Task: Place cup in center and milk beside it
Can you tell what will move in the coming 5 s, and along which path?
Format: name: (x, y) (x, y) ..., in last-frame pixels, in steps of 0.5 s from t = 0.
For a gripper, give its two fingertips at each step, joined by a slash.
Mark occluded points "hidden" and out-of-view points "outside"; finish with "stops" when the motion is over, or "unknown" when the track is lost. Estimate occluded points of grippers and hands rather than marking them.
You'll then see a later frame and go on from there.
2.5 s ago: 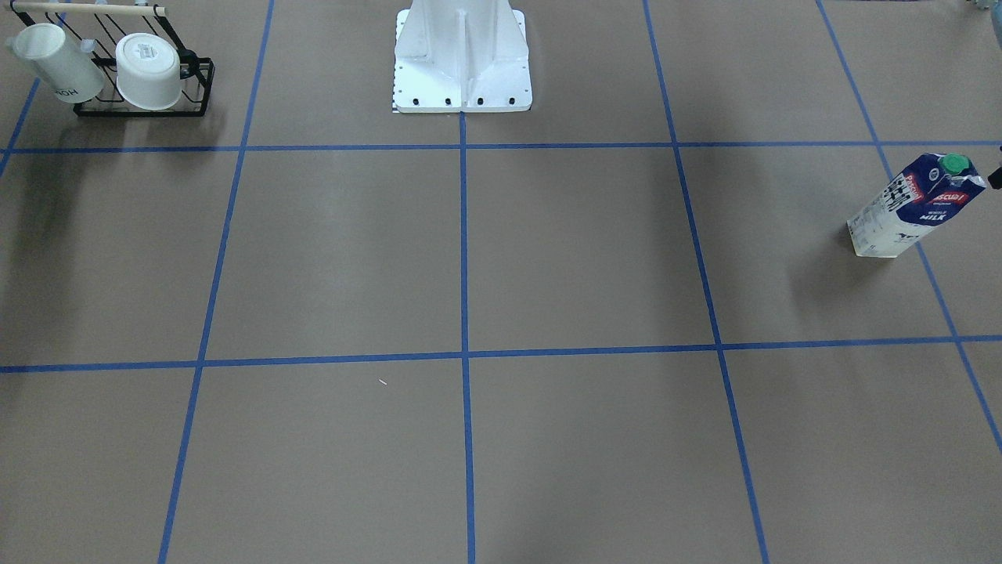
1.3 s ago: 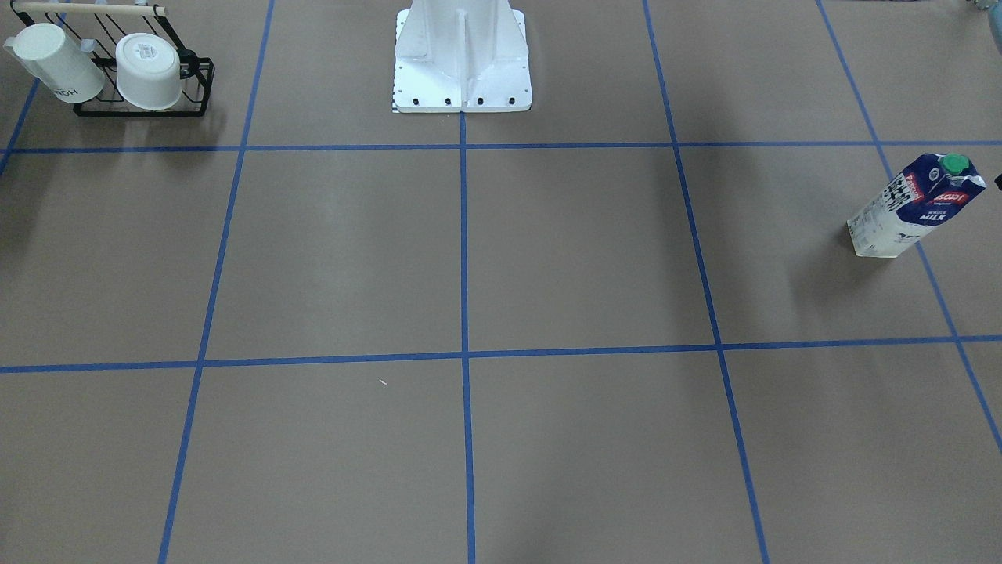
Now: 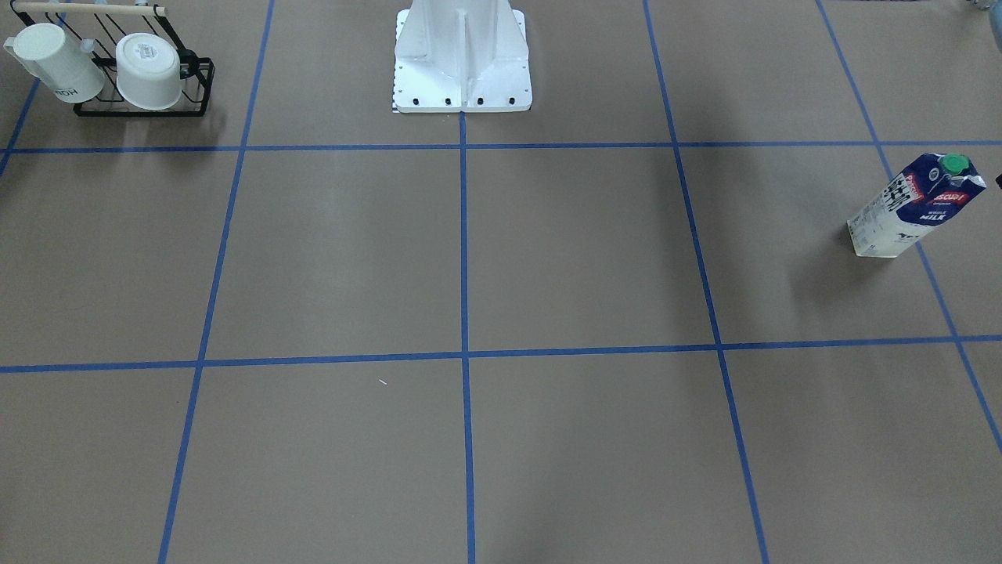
white mug with dark interior: hidden hidden hidden hidden (181, 281) (373, 293) (438, 304) (442, 317) (439, 320) (437, 310) (437, 309)
blue and white milk carton: (913, 207) (913, 207) (913, 207) (913, 207) (913, 207) (913, 207) (913, 207) (913, 207) (913, 207) (913, 207) (857, 226)
robot's left gripper: outside outside outside outside outside outside/(1000, 187) outside/(1000, 187) outside/(976, 186) (991, 187)/(938, 185) (980, 186)/(931, 189) (950, 195)/(925, 197)
robot's right gripper: outside outside outside outside (157, 290)/(154, 290) (357, 281)/(355, 281) (419, 296)/(415, 296) (429, 299)/(387, 297) (392, 300)/(331, 295) (373, 301)/(312, 296) (338, 306)/(277, 297)

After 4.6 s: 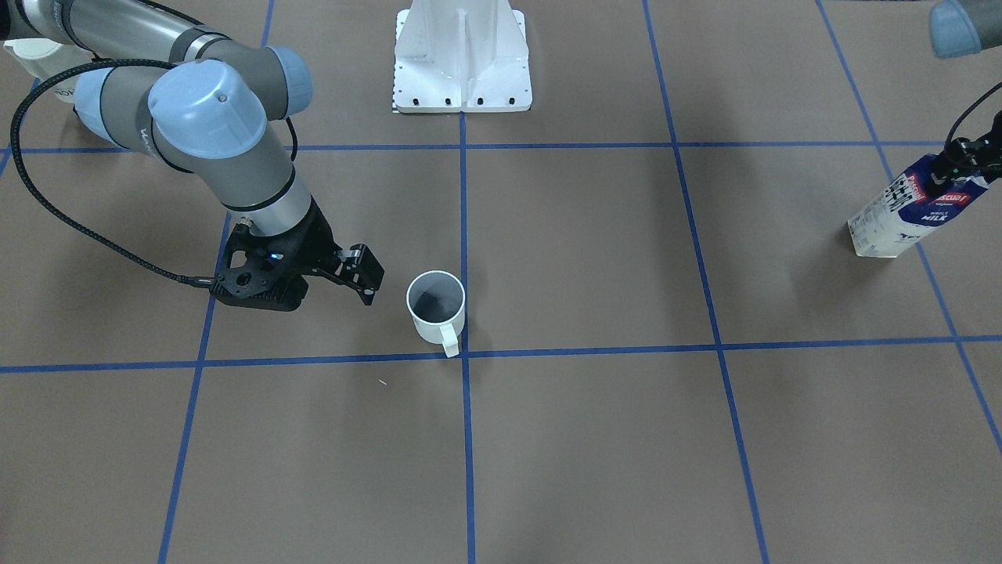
blue and white milk carton: (913, 207) (844, 230) (776, 254) (697, 274) (581, 280) (495, 285) stops
robot's left gripper: (974, 187)/(931, 190) (948, 199)/(923, 202) (919, 233)/(890, 237) (711, 247)/(684, 252) (554, 259)/(525, 264) (514, 248)/(480, 253) (537, 233)/(471, 240) (684, 215)/(614, 215) (906, 232)/(828, 222) outside/(946, 232) outside/(958, 238)
robot's right gripper: (369, 302)/(308, 295) (318, 306)/(258, 297) (214, 287)/(152, 281) (130, 276)/(64, 273) (82, 265)/(14, 266) (76, 264)/(7, 265) (76, 266)/(7, 267) (64, 266)/outside (3, 254)/outside outside outside

